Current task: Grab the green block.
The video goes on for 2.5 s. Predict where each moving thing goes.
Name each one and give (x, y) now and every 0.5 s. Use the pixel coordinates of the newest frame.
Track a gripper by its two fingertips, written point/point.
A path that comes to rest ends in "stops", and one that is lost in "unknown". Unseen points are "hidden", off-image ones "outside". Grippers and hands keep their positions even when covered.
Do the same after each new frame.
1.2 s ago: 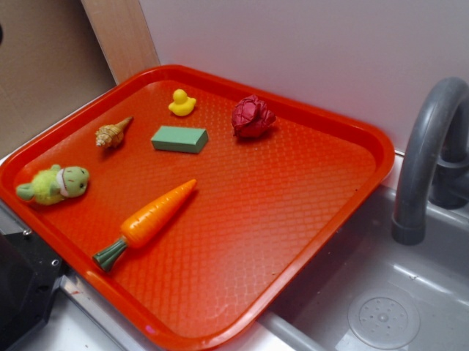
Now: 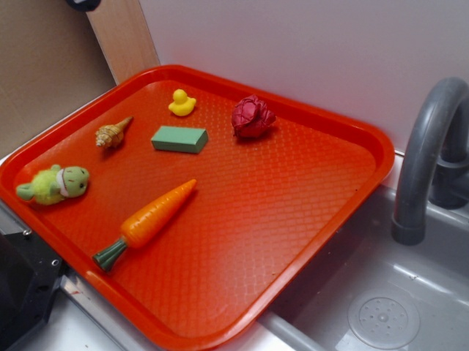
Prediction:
green block: (180, 139) (180, 139) (180, 139) (176, 135) (172, 132) (169, 129)
robot's right gripper: outside (158, 15)/(141, 59) (196, 84)/(176, 122) (194, 110)/(174, 145) (197, 135)/(180, 162) (175, 99)/(169, 125)

